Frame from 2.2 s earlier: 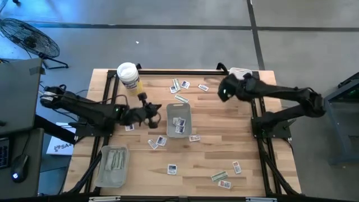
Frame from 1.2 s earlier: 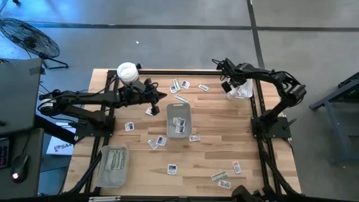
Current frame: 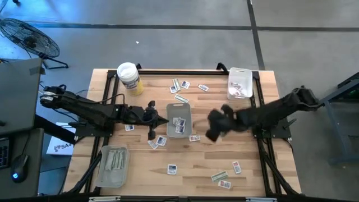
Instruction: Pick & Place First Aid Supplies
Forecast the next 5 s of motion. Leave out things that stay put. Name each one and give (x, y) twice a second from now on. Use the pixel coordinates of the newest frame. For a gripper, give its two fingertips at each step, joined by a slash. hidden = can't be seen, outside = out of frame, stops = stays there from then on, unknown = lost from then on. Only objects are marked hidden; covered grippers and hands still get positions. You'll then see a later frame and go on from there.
small red-and-white packet: (195, 138) (195, 138) (195, 138) (195, 138) (195, 138) (194, 138) hidden hidden hidden hidden (235, 91)
robot's left gripper: (169, 122)/(169, 122) (164, 133)/(164, 133) (163, 131)/(163, 131) stops
robot's right gripper: (209, 121)/(210, 119) (199, 138)/(202, 135) (198, 137)/(202, 135) (197, 138)/(200, 136) (197, 138)/(200, 137) (195, 138)/(197, 137) (202, 137)/(202, 137) (227, 112)/(227, 112) (240, 88)/(240, 88) (239, 87)/(239, 87) (236, 89)/(240, 88)

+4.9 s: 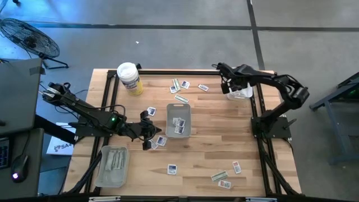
small red-and-white packet: (237, 167) (237, 167) (237, 167) (237, 167) (236, 167) (232, 163) (220, 147) (219, 138) (219, 138) hidden hidden
robot's right gripper: (238, 88)/(241, 87) (229, 112)/(232, 110) (231, 161)/(232, 158) (236, 163)/(236, 160) (236, 160)/(236, 159) (232, 154)/(232, 154) (222, 143)/(222, 143) (224, 136)/(224, 135) (223, 136)/(224, 134) (213, 145)/(214, 142) (214, 143)/(215, 140)

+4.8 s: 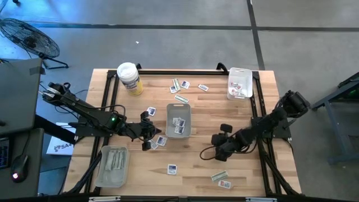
small red-and-white packet: hidden hidden hidden hidden hidden (212, 147) hidden (226, 105) (233, 91) (235, 88) (236, 88)
robot's right gripper: (214, 143)/(215, 140) (212, 141)/(212, 138) (214, 143)/(215, 141) (216, 142)/(219, 140) (215, 140)/(218, 137) (217, 140)/(218, 140) (217, 136)/(217, 136) (231, 105)/(231, 105) (237, 83)/(237, 83) (235, 88)/(235, 88) (231, 81)/(235, 81)

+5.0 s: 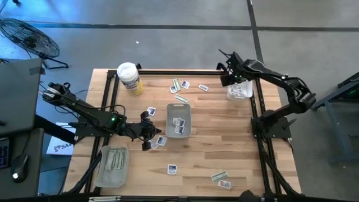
small red-and-white packet: (203, 88) hidden hidden (203, 88) hidden hidden hidden (210, 102) hidden hidden hidden
robot's right gripper: (231, 81)/(235, 81) (201, 85)/(204, 83) (201, 87)/(204, 86) (207, 96)/(210, 94) (200, 88)/(203, 86) (205, 100)/(207, 97) (204, 106)/(205, 103) (202, 99)/(205, 96) (204, 111)/(206, 107) (204, 102)/(207, 99) (205, 104)/(208, 102)

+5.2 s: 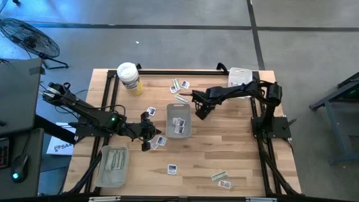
robot's right gripper: (207, 110)/(209, 107) (207, 112)/(210, 110) (207, 111)/(211, 110) (206, 113)/(210, 112) (208, 114)/(209, 114) (210, 112)/(210, 112) (214, 106)/(214, 106) (234, 83)/(234, 83) (236, 87)/(236, 87) (237, 81)/(241, 81) (219, 124)/(221, 122)

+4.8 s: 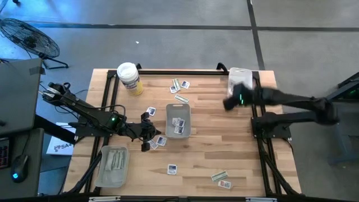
small red-and-white packet: (224, 184) (224, 184) (224, 184) (224, 184) (224, 184) (224, 184) (224, 185) (224, 185) (225, 185) (224, 168) (223, 124)
robot's right gripper: (228, 99)/(232, 97) (219, 149)/(220, 146) (220, 186)/(218, 181) (221, 189)/(220, 186) (219, 184)/(219, 181) (220, 184)/(219, 181) (220, 184)/(219, 181) (219, 185)/(218, 182) (219, 183)/(219, 183) (217, 173)/(217, 173) (223, 105)/(223, 105)

